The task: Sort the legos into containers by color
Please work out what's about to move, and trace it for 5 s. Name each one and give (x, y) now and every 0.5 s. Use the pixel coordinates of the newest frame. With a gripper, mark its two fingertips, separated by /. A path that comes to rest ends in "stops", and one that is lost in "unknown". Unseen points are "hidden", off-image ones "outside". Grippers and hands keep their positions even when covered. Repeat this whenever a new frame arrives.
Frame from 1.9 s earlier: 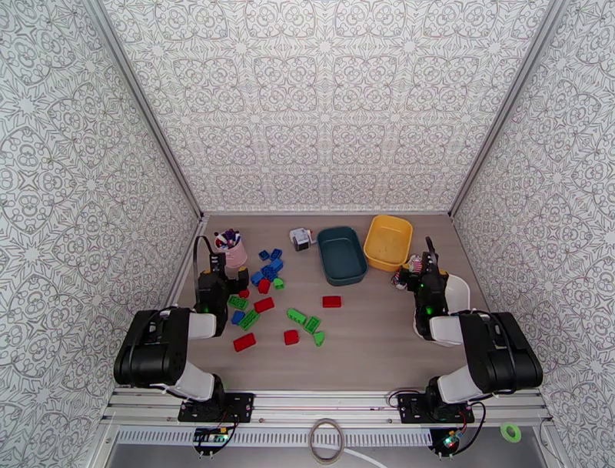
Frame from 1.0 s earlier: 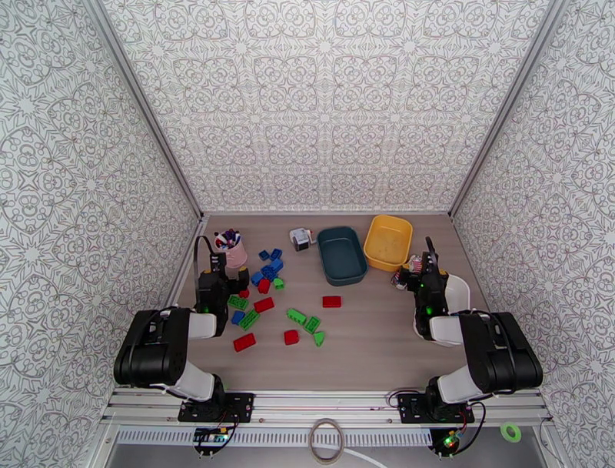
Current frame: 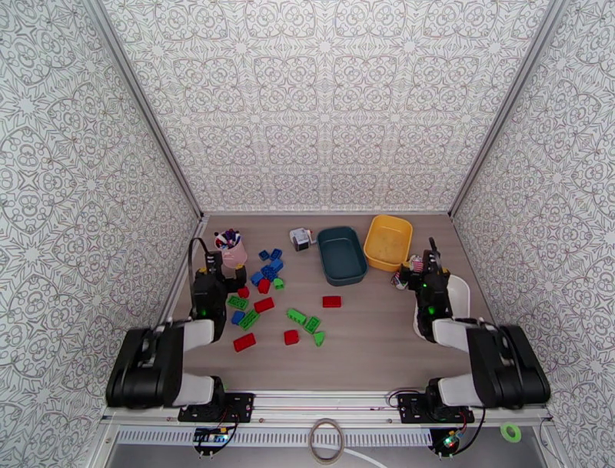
green sloped lego brick: (319, 338) (319, 338) (319, 338) (319, 338) (319, 338) (319, 338) (320, 337) (325, 332) hidden (440, 308) (436, 317)
left gripper: (203, 269)/(240, 266) (183, 275)/(222, 269) (183, 295)/(218, 281) (197, 311)/(229, 292) (215, 326)/(244, 303) (233, 342)/(258, 315) (241, 343)/(266, 314) (261, 334)/(284, 309) (322, 294)/(350, 287) (367, 288)/(396, 290) (347, 288)/(377, 288)
right gripper: (406, 264)/(445, 270) (424, 249)/(459, 261) (402, 265)/(431, 276) (375, 288)/(401, 295) (345, 313)/(370, 314) (316, 337)/(339, 333) (315, 341)/(328, 337) (333, 328)/(344, 327) (396, 295)/(406, 299) (430, 301)/(440, 308) (434, 297)/(453, 315)

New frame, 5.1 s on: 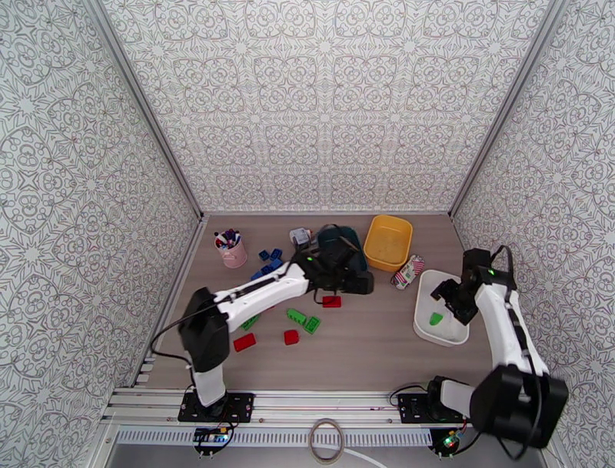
long narrow green lego brick: (297, 316) (297, 316) (297, 316) (297, 316) (297, 316) (298, 313) (355, 276) (426, 289) (438, 309) (433, 312) (432, 313)
left gripper: (340, 288)/(370, 287) (290, 311)/(317, 297) (239, 334)/(264, 308) (226, 356)/(246, 325) (230, 356)/(249, 325) (239, 342)/(260, 312) (295, 296)/(322, 280) (361, 282)/(391, 286) (388, 295)/(413, 306) (348, 287)/(377, 290) (302, 291)/(331, 286)
right gripper: (433, 296)/(455, 316) (370, 300)/(393, 308) (306, 304)/(330, 299) (285, 318)/(308, 308) (290, 319)/(306, 311) (292, 313)/(304, 308) (351, 273)/(362, 274) (424, 284)/(434, 290) (434, 301)/(445, 308) (427, 292)/(447, 307) (373, 298)/(399, 305)

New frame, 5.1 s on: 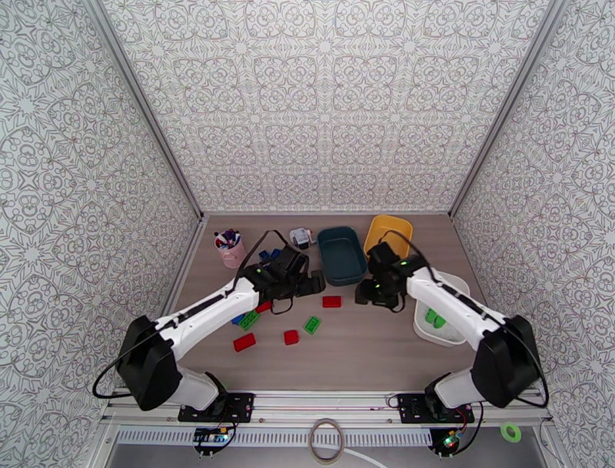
medium green lego brick: (312, 325) (312, 325) (315, 322) (317, 319) (320, 317) (344, 302) (397, 287) (438, 293) (435, 294) stops
left gripper: (292, 292)/(321, 286) (269, 324)/(298, 315) (264, 327)/(291, 315) (258, 330)/(285, 315) (253, 333)/(279, 315) (285, 315)/(313, 304) (344, 292)/(372, 293) (388, 288)/(414, 297) (359, 285)/(387, 288) (301, 292)/(330, 284) (246, 309)/(271, 290)
right gripper: (359, 299)/(386, 304) (322, 323)/(347, 318) (319, 322)/(341, 317) (315, 321)/(335, 316) (312, 321)/(329, 315) (335, 303)/(352, 303) (389, 283)/(404, 292) (431, 285)/(446, 301) (431, 283)/(449, 305) (382, 280)/(404, 293) (307, 279)/(331, 277)

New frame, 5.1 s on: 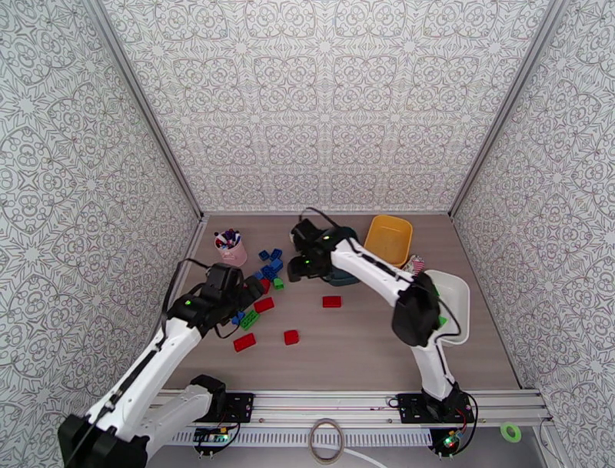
small green lego brick: (279, 283) (279, 283) (279, 283) (279, 283) (279, 283) hidden hidden hidden (429, 300) (429, 300) hidden
left gripper: (235, 313)/(259, 291) (231, 329)/(255, 302) (230, 335)/(254, 306) (230, 337)/(253, 308) (242, 325)/(266, 299) (274, 294)/(301, 277) (295, 292)/(323, 282) (318, 291)/(347, 287) (341, 290)/(371, 293) (284, 306)/(312, 297) (246, 333)/(269, 315)
right gripper: (292, 278)/(316, 273) (273, 284)/(293, 279) (272, 287)/(288, 282) (274, 286)/(285, 282) (290, 278)/(300, 275) (329, 257)/(340, 257) (359, 266)/(373, 272) (391, 275)/(409, 288) (424, 284)/(445, 304) (365, 285)/(390, 293) (320, 301)/(345, 297)

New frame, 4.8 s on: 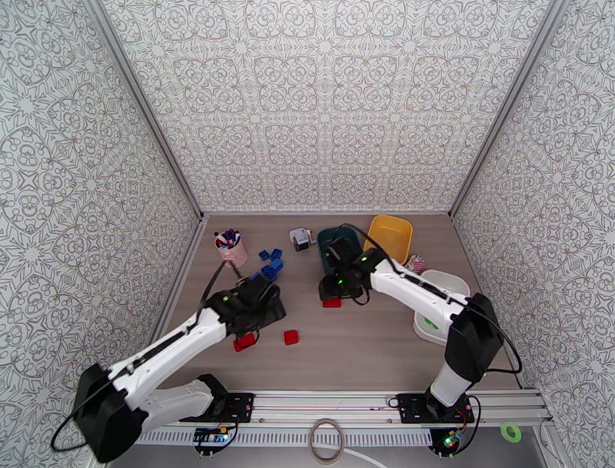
large green lego brick: hidden hidden (249, 320) (249, 320) hidden (256, 311) (256, 310) (257, 309) (257, 309) (257, 308) hidden
rectangular red lego brick: hidden (263, 305) (264, 305) (266, 302) hidden (273, 298) (275, 296) (276, 296) (276, 296) (276, 296) hidden
left gripper: (256, 328)/(281, 313) (232, 340)/(253, 319) (235, 336)/(259, 314) (244, 328)/(271, 309) (254, 317)/(283, 303) (248, 317)/(274, 305) (248, 314)/(269, 305) (249, 312)/(268, 304) (250, 311)/(265, 306) (257, 307)/(270, 304) (280, 290)/(290, 294)
right gripper: (324, 297)/(350, 294) (313, 308)/(338, 302) (311, 307)/(336, 301) (312, 306)/(337, 301) (312, 305)/(337, 300) (312, 305)/(337, 300) (311, 305)/(336, 300) (311, 305)/(336, 300) (313, 306)/(338, 302) (316, 297)/(340, 299) (317, 275)/(335, 288)

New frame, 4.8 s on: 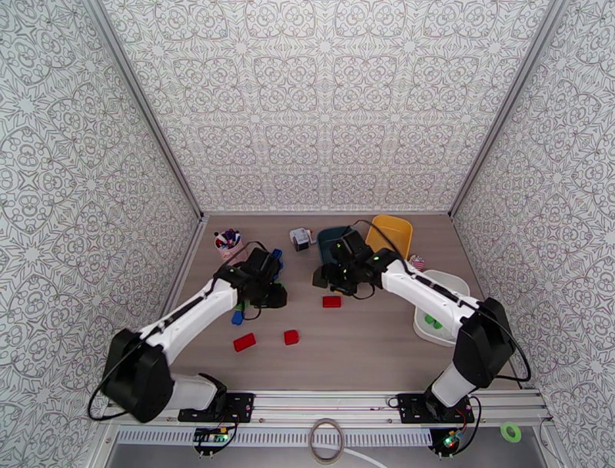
green sloped lego brick: (439, 322) (439, 322) (439, 322) (439, 322) (439, 322) (439, 322) (446, 326) stops
large green lego brick: hidden (307, 277) hidden hidden hidden (407, 281) (423, 316) (426, 321) stops
left gripper: (267, 300)/(280, 299) (298, 274)/(305, 288) (308, 267)/(314, 287) (313, 265)/(319, 289) (294, 265)/(306, 283) (248, 282)/(269, 280) (221, 317)/(242, 302) (218, 321)/(243, 305) (226, 314)/(249, 300) (234, 308)/(254, 297) (237, 306)/(253, 298)
right gripper: (316, 282)/(340, 292) (318, 264)/(327, 283) (320, 264)/(326, 282) (322, 268)/(327, 284) (350, 267)/(356, 280) (406, 271)/(416, 284) (428, 285)/(448, 304) (403, 272)/(427, 289) (370, 273)/(395, 289) (356, 272)/(381, 288) (355, 271)/(380, 286)

